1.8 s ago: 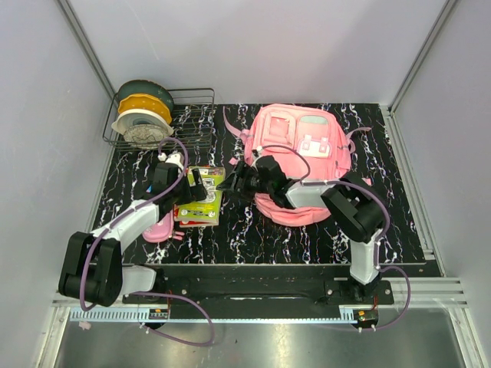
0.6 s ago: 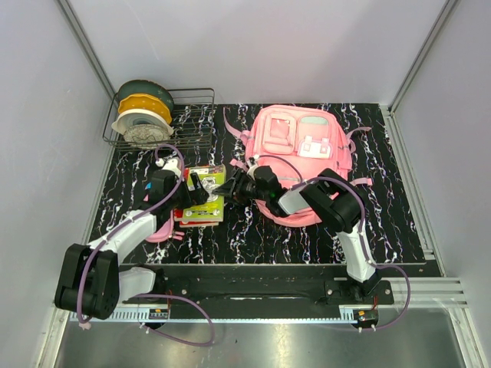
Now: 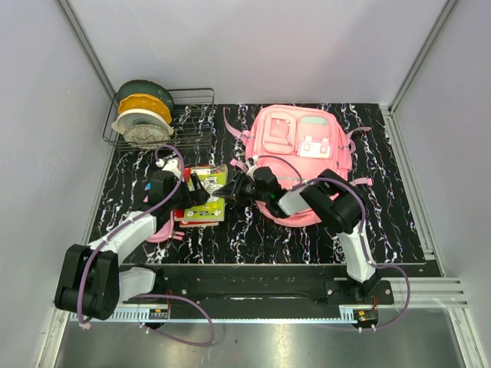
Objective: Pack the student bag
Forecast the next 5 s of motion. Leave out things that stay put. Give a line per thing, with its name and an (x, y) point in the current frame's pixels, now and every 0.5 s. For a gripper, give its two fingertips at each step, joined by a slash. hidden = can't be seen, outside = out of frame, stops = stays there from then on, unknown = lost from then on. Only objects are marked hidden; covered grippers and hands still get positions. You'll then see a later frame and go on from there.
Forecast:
green paperback book: (205, 193) (217, 182) (315, 159) (345, 184) (352, 188) (353, 190) (353, 191) (354, 192) (352, 193) (332, 203) (309, 204)
pink backpack: (298, 165) (298, 165) (298, 165) (298, 165) (298, 165) (298, 165) (298, 165) (298, 165) (298, 164) (295, 157) (290, 155)
robot's left gripper: (189, 199)/(209, 195) (172, 182)/(195, 177) (220, 186)/(239, 191) (267, 183)/(277, 208) (289, 190)/(291, 216) (292, 199)/(292, 218) (293, 210)/(293, 211) (294, 208)/(295, 214) (294, 207)/(294, 207) (289, 163)/(290, 164) (286, 144)/(286, 144)
robot's right gripper: (214, 195)/(216, 197) (224, 184)/(227, 185) (313, 164)/(316, 166) (346, 189)/(350, 192) (350, 192)/(354, 195) (351, 193)/(355, 196) (351, 193)/(356, 196) (351, 195)/(355, 198) (351, 195)/(355, 198) (338, 207)/(342, 209) (308, 219)/(310, 222)

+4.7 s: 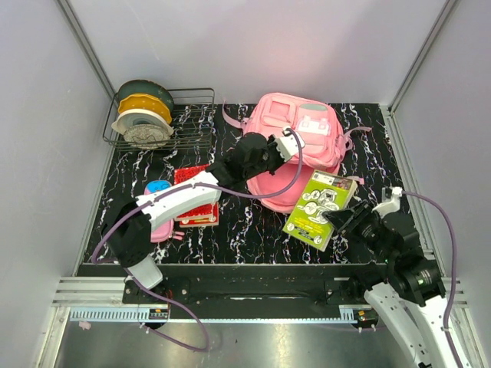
green paperback book: (320, 209) (300, 199) (282, 187) (278, 175) (278, 176) (278, 176) (276, 175) (275, 170) (271, 167) stops
pink backpack: (293, 152) (287, 159) (282, 165) (279, 171) (275, 173) (270, 175) (270, 176) (270, 176) (267, 171) stops
robot's left gripper: (287, 150)/(287, 151) (284, 142)/(284, 142) (277, 162)/(277, 162) (278, 162)/(278, 162) (275, 168)/(275, 168) (276, 168)/(276, 168) (276, 168)/(276, 168) (276, 169)/(276, 169) (274, 168)/(275, 168) stops
robot's right gripper: (325, 213)/(328, 215) (302, 213)/(303, 215) (288, 191)/(289, 195) (278, 175)/(279, 178) (273, 169)/(275, 175) (273, 179)/(277, 192) (264, 186)/(268, 201) (263, 196)/(263, 196) (275, 184)/(275, 184) (270, 194)/(272, 195) (274, 182)/(281, 186)

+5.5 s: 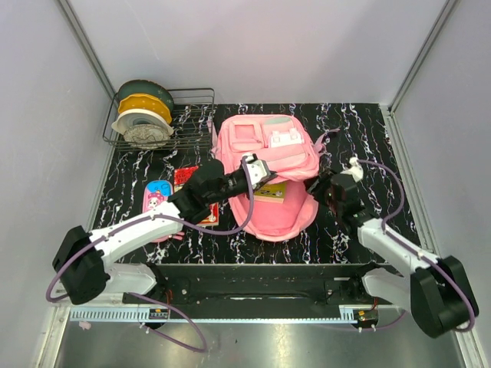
pink backpack: (269, 176) (271, 175) (272, 175) (273, 177) (273, 177) (286, 179) (294, 179) stops
red illustrated Treehouse book: (193, 192) (193, 192) (193, 192) (193, 192) (193, 192) (193, 192) (193, 192) (193, 192) (193, 192) (198, 195) (203, 198)
robot's left gripper: (278, 174)/(278, 175) (285, 178)/(285, 178) (284, 179)/(284, 180) (264, 163)/(280, 188) (214, 157)/(239, 159) (245, 153)/(266, 157) (218, 159)/(242, 163) (174, 166)/(198, 162) (173, 179)/(196, 174) (184, 181)/(204, 175) (189, 190)/(209, 184)
robot's right gripper: (306, 181)/(315, 187) (312, 188)/(319, 195) (297, 181)/(301, 192) (321, 180)/(324, 189) (307, 185)/(315, 196) (308, 186)/(315, 196) (298, 189)/(306, 198) (264, 194)/(275, 199) (234, 194)/(246, 198) (219, 194)/(232, 198) (215, 199)/(227, 203)

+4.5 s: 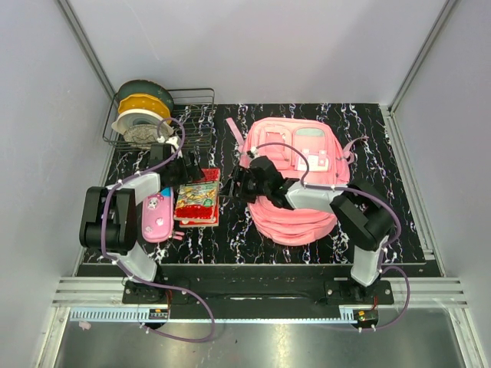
red illustrated Treehouse book: (198, 195) (203, 198) (208, 202) (210, 203) (212, 204) (213, 205) (214, 205) (218, 200) (278, 182) (346, 176) (366, 186)
red book with white circles: (199, 199) (203, 203) (206, 205) stops
robot's left gripper: (184, 181)/(205, 176) (189, 190)/(209, 184) (191, 196)/(210, 190) (197, 196)/(216, 191) (198, 195)/(217, 190) (201, 196)/(219, 191) (203, 195)/(221, 191) (200, 192)/(219, 188) (188, 171)/(208, 170) (260, 185)/(274, 205) (291, 207)/(297, 230)
robot's right gripper: (219, 194)/(232, 198) (215, 199)/(227, 203) (214, 198)/(228, 203) (218, 201)/(231, 207) (219, 203)/(230, 208) (228, 206)/(233, 208) (224, 206)/(230, 209) (225, 206)/(227, 207) (278, 180)/(280, 181) (351, 186)/(355, 187) (364, 191)/(367, 192)

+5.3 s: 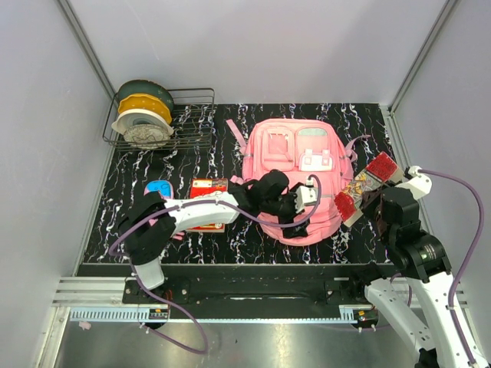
pink backpack: (298, 181) (298, 181) (298, 181) (296, 177) (293, 162) (293, 158) (291, 163) (289, 170) (288, 174) (286, 175) (284, 176)
red illustrated Treehouse book: (368, 189) (368, 189) (368, 189) (367, 190) (337, 204) (304, 212) (293, 204) (291, 193) (291, 187) (289, 185) (285, 180)
robot's left gripper: (304, 212)/(308, 235) (306, 225)/(308, 242) (305, 228)/(305, 230) (298, 217)/(298, 217) (287, 167)/(287, 168) (291, 157)/(291, 158) (290, 166)/(290, 166) (289, 170)/(290, 171) (290, 171)/(290, 171) (291, 173)/(291, 174) (293, 176)/(293, 176)
robot's right gripper: (366, 194)/(369, 195) (365, 194)/(369, 196) (366, 194)/(369, 196) (366, 195)/(369, 197) (343, 206)/(346, 208) (305, 214)/(306, 215) (294, 199)/(296, 201) (292, 182)/(297, 187) (294, 189)/(307, 201) (298, 190)/(301, 193) (290, 176)/(304, 183)

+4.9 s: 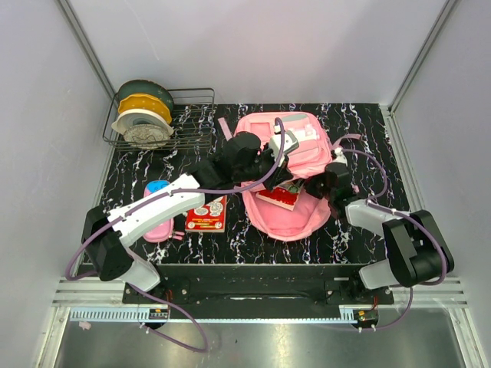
pink backpack: (285, 176) (281, 176) (277, 174) (278, 175) (278, 175) (274, 172) (274, 171) (274, 172) (274, 172) (274, 173) (284, 175)
red illustrated Treehouse book: (286, 180) (281, 179) (278, 173) (277, 174) (277, 173) (274, 167) (274, 165) (274, 165) hidden hidden hidden
robot's left gripper: (293, 176)/(293, 176) (295, 178)/(295, 179) (296, 182)/(297, 182) (295, 173)/(295, 173) (290, 169)/(290, 169) (289, 173)/(289, 173) (290, 175)/(290, 175) (289, 177)/(289, 177) (289, 180)/(289, 180) (286, 187)/(286, 187) (280, 177)/(292, 198)
robot's right gripper: (291, 176)/(304, 184) (287, 176)/(297, 183) (283, 172)/(293, 177) (287, 179)/(297, 184) (275, 205)/(277, 206) (277, 197)/(280, 197) (281, 184)/(286, 187) (293, 188)/(300, 191) (308, 181)/(319, 193) (294, 174)/(305, 189) (304, 175)/(304, 175)

